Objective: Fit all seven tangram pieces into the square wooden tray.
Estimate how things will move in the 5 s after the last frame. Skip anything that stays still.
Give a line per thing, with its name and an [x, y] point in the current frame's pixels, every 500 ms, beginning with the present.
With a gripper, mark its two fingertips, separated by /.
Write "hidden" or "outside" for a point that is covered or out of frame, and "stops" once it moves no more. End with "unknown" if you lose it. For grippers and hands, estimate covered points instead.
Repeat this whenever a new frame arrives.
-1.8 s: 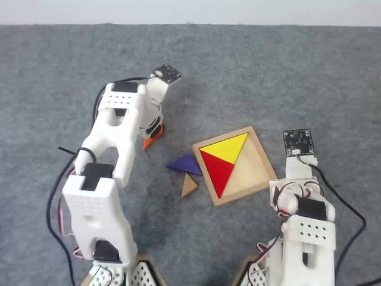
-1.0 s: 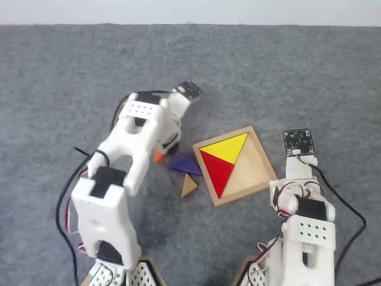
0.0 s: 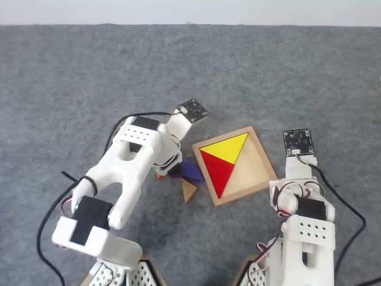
orange parallelogram: [167, 163] [165, 153] [159, 148] [157, 145] [156, 141] [157, 140] [159, 142] [161, 144] [193, 146] [229, 147] [246, 148]
left gripper: [163, 161]/[175, 174] [161, 154]/[175, 167] [154, 144]/[166, 158] [150, 135]/[161, 147] [161, 126]/[171, 137] [158, 129]/[171, 142] [154, 133]/[167, 151] [156, 136]/[167, 152] [189, 139]/[199, 153] [226, 141]/[236, 153] [241, 142]/[254, 152]
right gripper: [285, 198]/[298, 197] [285, 198]/[298, 197] [285, 198]/[298, 197] [294, 197]/[307, 198] [304, 197]/[317, 199] [306, 197]/[319, 199] [306, 197]/[319, 198] [306, 197]/[319, 198] [315, 198]/[328, 201] [325, 200]/[338, 205] [330, 201]/[342, 206]

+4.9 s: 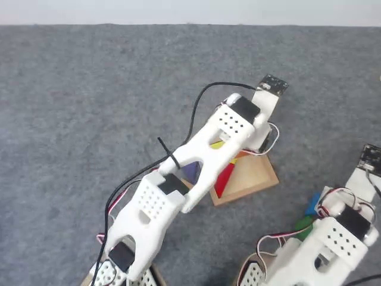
left gripper: [242, 141]/[255, 152] [239, 144]/[253, 151] [239, 149]/[260, 157] [223, 128]/[244, 135] [160, 82]/[186, 84] [126, 103]/[153, 102] [107, 134]/[133, 132] stops
right gripper: [330, 201]/[342, 206] [330, 201]/[342, 206] [330, 201]/[342, 206] [330, 201]/[342, 206] [312, 190]/[325, 193] [271, 177]/[283, 176] [234, 167]/[245, 163] [237, 166]/[248, 162] [245, 156]/[257, 154] [245, 153]/[256, 151] [243, 157]/[254, 154]

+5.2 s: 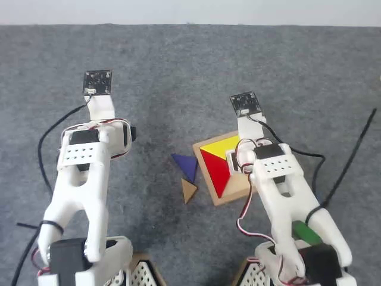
left gripper: [108, 136]/[134, 134] [108, 136]/[134, 134] [108, 136]/[134, 134] [108, 136]/[134, 134] [113, 138]/[139, 138] [129, 143]/[154, 147] [130, 145]/[155, 149] [130, 145]/[155, 149] [130, 145]/[155, 149] [147, 153]/[171, 158] [159, 158]/[182, 165]
right gripper: [241, 165]/[252, 162] [249, 162]/[260, 159] [252, 153]/[263, 150] [260, 164]/[272, 162] [290, 182]/[302, 182] [309, 194]/[321, 194] [312, 202]/[324, 202] [319, 203]/[330, 204] [313, 204]/[325, 204] [309, 198]/[321, 198] [311, 192]/[323, 192]

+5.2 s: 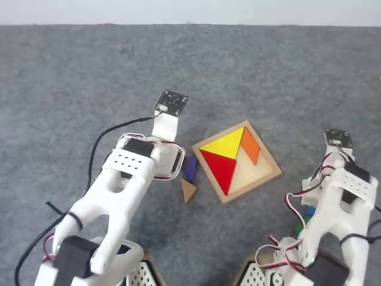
small brown triangle: [188, 189] [188, 189] [188, 189] hidden hidden hidden hidden hidden hidden [225, 151] [225, 151]
left gripper: [160, 158]/[183, 165] [162, 160]/[184, 167] [168, 170]/[187, 180] [175, 184]/[193, 199] [181, 186]/[197, 200] [178, 177]/[191, 187] [194, 153]/[206, 160] [224, 148]/[237, 154] [224, 151]/[237, 156] [218, 147]/[232, 151] [216, 146]/[231, 151]
right gripper: [313, 190]/[325, 191] [310, 189]/[322, 189] [303, 185]/[315, 185] [297, 180]/[309, 181] [292, 179]/[303, 180] [291, 179]/[302, 179] [294, 184]/[306, 185] [294, 187]/[306, 188] stops

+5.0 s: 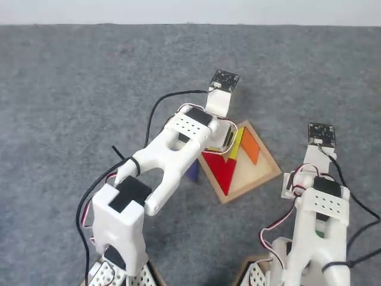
small brown triangle: [225, 151] [231, 159] [233, 163] [233, 162] [234, 161] hidden [240, 165] [242, 160] [241, 156] [237, 153] [237, 153]
square wooden tray: [236, 162] [236, 162] [236, 162] [236, 162] [236, 162] [236, 162] [236, 162] [236, 162] [234, 160] [230, 157] [230, 157]
large red triangle: [221, 168] [221, 168] [221, 168] [221, 168] [221, 168] [221, 168] [221, 168] [220, 168] [217, 165] [211, 160] [211, 160]
large yellow triangle: [226, 145] [226, 145] [226, 145] [226, 145] [226, 145] hidden hidden hidden hidden [222, 138] [222, 138]
left gripper: [216, 146]/[231, 151] [217, 146]/[231, 152] [215, 155]/[228, 162] [214, 161]/[227, 169] [215, 161]/[227, 170] [221, 163]/[233, 172] [226, 159]/[239, 168] [230, 155]/[242, 163] [208, 141]/[221, 148] [169, 120]/[183, 125] [163, 150]/[177, 155]

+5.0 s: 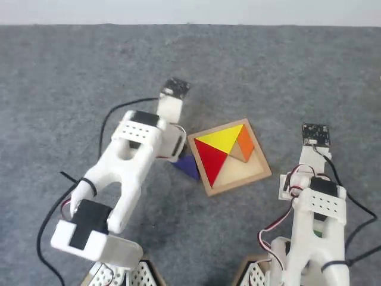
green square: [309, 229] [309, 229] [309, 229] hidden hidden hidden hidden hidden [302, 165] hidden hidden
left gripper: [163, 150]/[177, 155] [169, 158]/[183, 163] [167, 156]/[181, 161] [167, 156]/[181, 161] [167, 156]/[181, 161] [167, 156]/[181, 161] [167, 156]/[181, 162] [167, 156]/[181, 162] [167, 157]/[181, 162] [156, 150]/[172, 154] [136, 138]/[157, 141]
right gripper: [292, 188]/[304, 189] [300, 195]/[312, 197] [308, 212]/[321, 212] [304, 222]/[321, 220] [305, 211]/[327, 212] [309, 192]/[329, 190] [303, 188]/[324, 182] [298, 181]/[319, 175] [294, 175]/[314, 169] [274, 171]/[292, 162] [244, 169]/[259, 155]

